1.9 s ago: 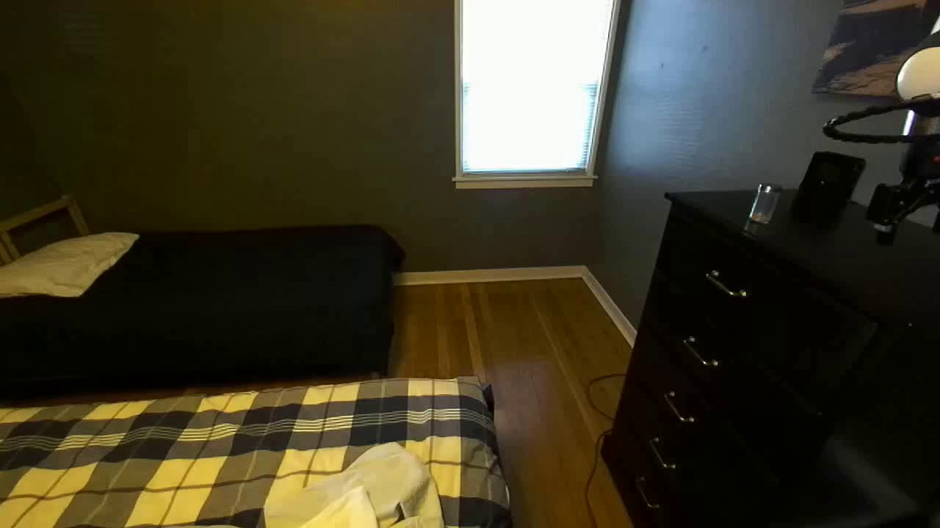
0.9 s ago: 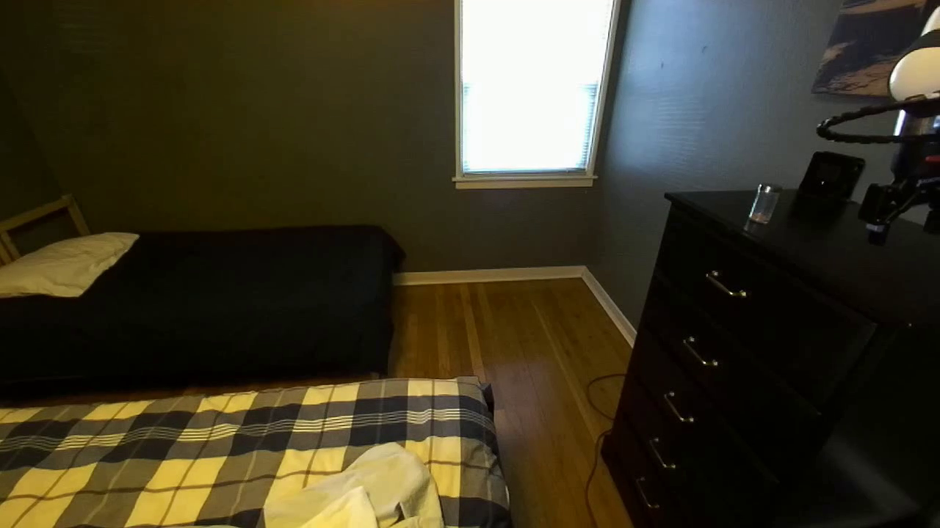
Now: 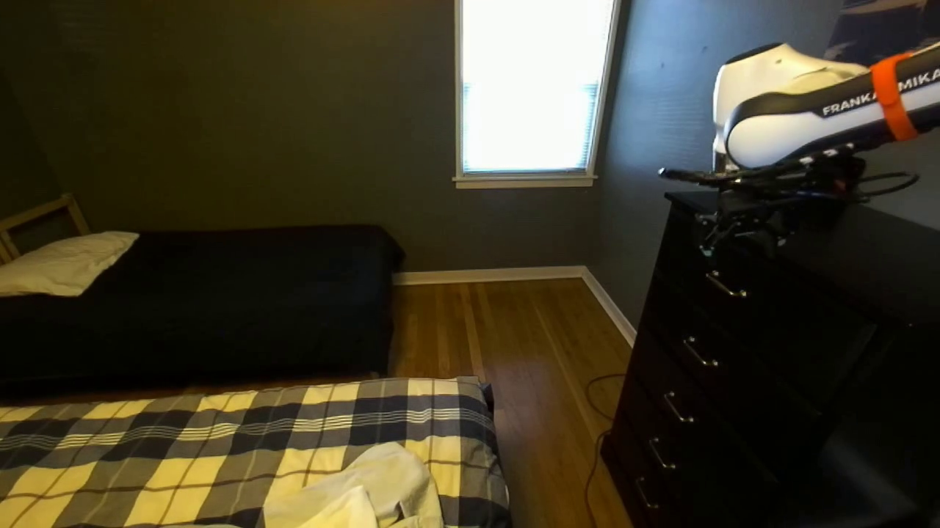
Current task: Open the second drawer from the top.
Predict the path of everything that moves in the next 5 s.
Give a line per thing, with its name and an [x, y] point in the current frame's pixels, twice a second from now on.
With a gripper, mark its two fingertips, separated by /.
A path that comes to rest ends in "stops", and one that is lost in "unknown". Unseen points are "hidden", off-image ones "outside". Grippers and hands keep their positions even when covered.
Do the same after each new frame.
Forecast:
gripper: [770, 255]/[717, 264] [732, 313]/[684, 319] [738, 333]/[691, 339] [737, 337]/[691, 342] [728, 356]/[686, 359] [716, 363]/[678, 366] [704, 354]/[670, 360] [701, 351]/[667, 356] [702, 351]/[668, 357] [700, 360]/[667, 367] [694, 360]/[662, 367]

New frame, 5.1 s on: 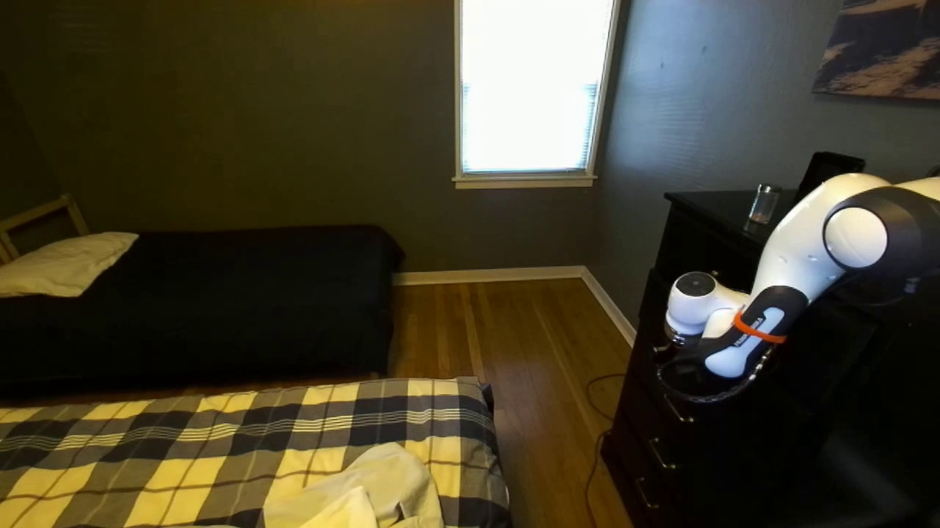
black drawer with metal handle: [712, 362] [705, 364] [698, 367] [691, 368] [687, 368] [686, 368] [686, 368] [686, 368] [686, 368] [683, 367] [677, 367]
gripper: [692, 360]/[660, 368] [688, 361]/[657, 369] [665, 363]/[634, 371] [622, 365]/[591, 377] [621, 364]/[593, 380] [608, 316]/[579, 330] [620, 296]/[589, 311] [645, 305]/[613, 311] [637, 328]/[605, 326] [632, 338]/[601, 333] [623, 338]/[593, 331]

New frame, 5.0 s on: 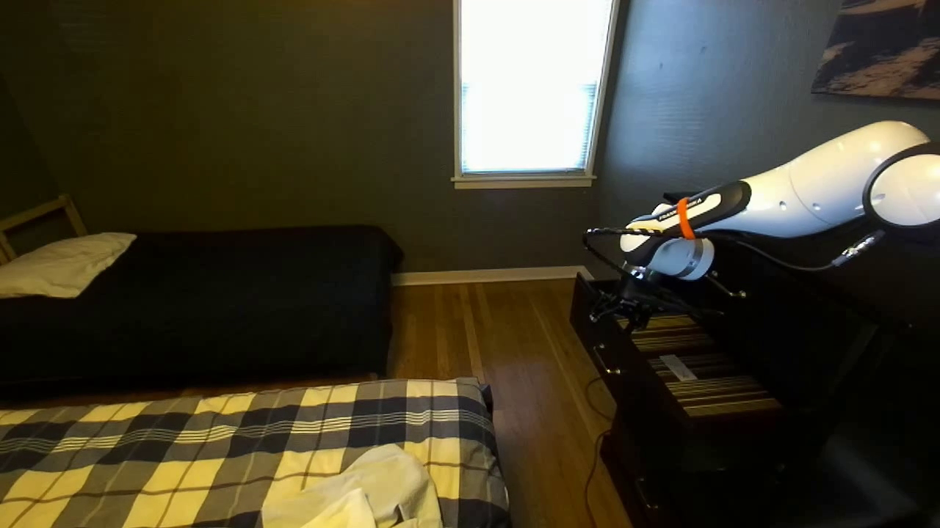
gripper: [623, 338]/[593, 331] [629, 330]/[599, 328] [650, 288]/[618, 294] [679, 238]/[644, 242] [667, 282]/[634, 285] [647, 328]/[616, 331] [647, 337]/[617, 341] [638, 340]/[609, 340] [627, 342]/[599, 339] stops

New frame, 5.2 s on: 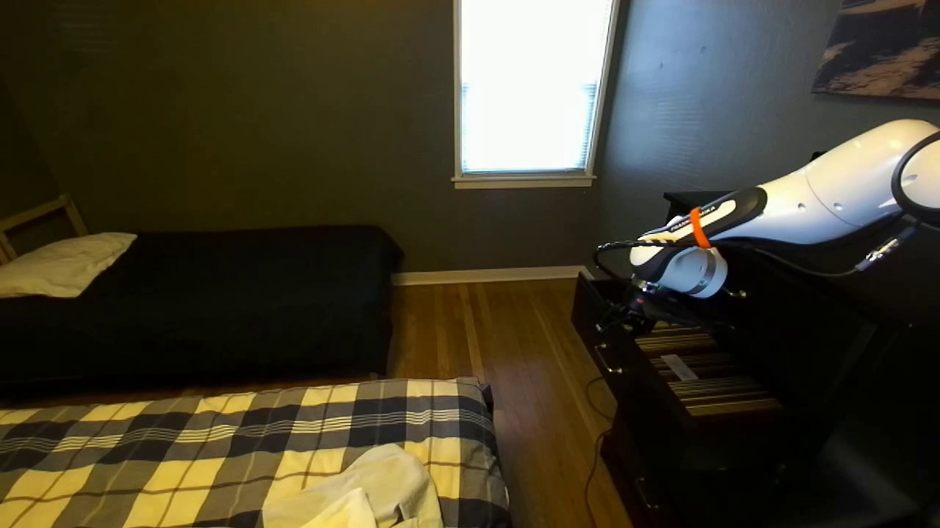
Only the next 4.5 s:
gripper: [626, 344]/[599, 339] [632, 344]/[603, 340] [632, 345]/[603, 341] [632, 346]/[602, 342] [630, 347]/[600, 342] [634, 348]/[604, 344] [641, 346]/[609, 344] [642, 346]/[611, 344] [644, 344]/[611, 342] [653, 333]/[619, 331]

